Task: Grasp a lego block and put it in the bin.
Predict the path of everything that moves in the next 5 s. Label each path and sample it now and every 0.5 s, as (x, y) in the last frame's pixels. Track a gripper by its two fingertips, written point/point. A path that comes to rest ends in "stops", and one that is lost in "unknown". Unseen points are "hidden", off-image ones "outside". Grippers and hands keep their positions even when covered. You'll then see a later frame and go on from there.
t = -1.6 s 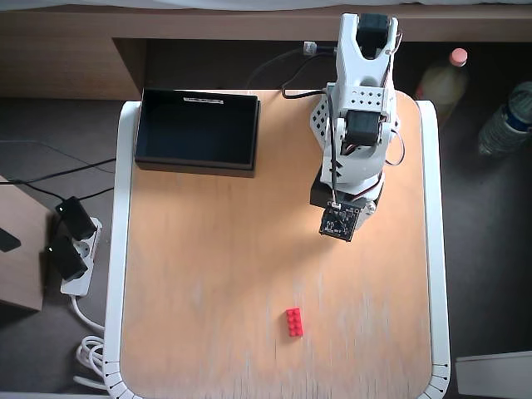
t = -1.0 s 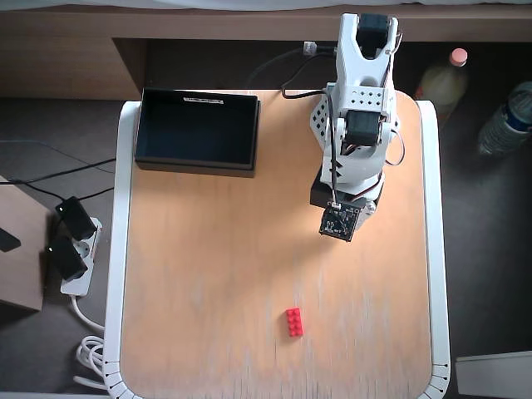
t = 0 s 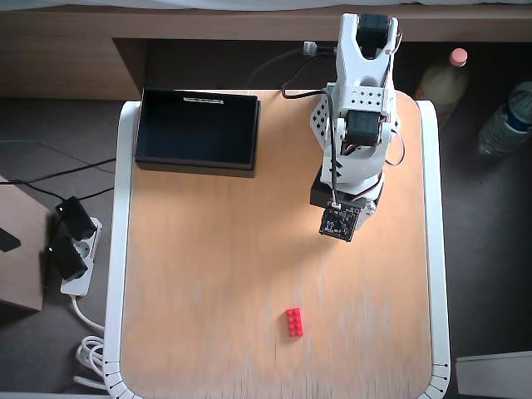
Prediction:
gripper: (347, 298)/(347, 297) (347, 298)/(347, 297) (347, 298)/(347, 297) (341, 297)/(341, 297) (312, 296)/(312, 296) (254, 301)/(254, 301) (221, 334)/(225, 333) (236, 383)/(246, 376) outside/(269, 393) outside/(268, 397) outside

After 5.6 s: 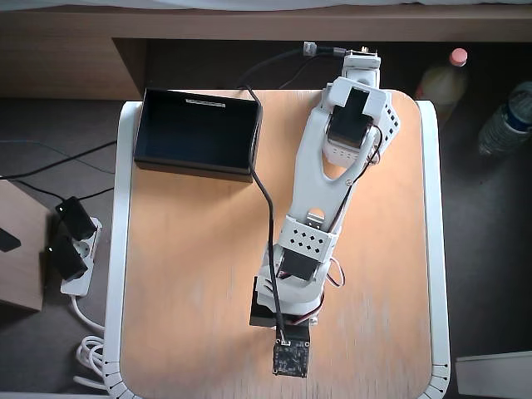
red lego brick: hidden hidden hidden (252, 220) (235, 168) (215, 114) (197, 111) (192, 118) (190, 129) (184, 139) (184, 139)
gripper: outside outside (238, 392)/(240, 389) (189, 300)/(192, 300) (128, 158)/(131, 161) (97, 82)/(102, 86) (77, 77)/(82, 81) (86, 91)/(90, 94) (88, 97)/(95, 103) (86, 90)/(97, 102) (127, 137)/(127, 138)

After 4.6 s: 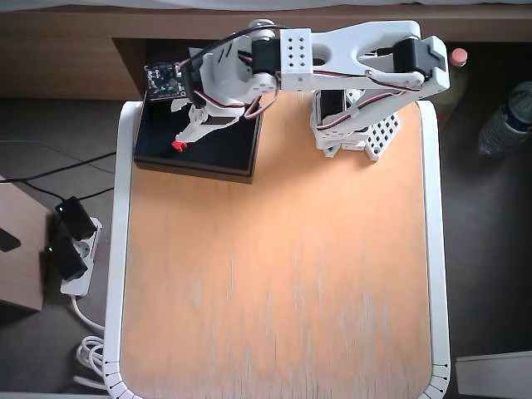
gripper: (88, 93)/(96, 103) (152, 153)/(152, 154) (265, 215)/(265, 215) (357, 260)/(357, 260) (354, 295)/(354, 295) stops

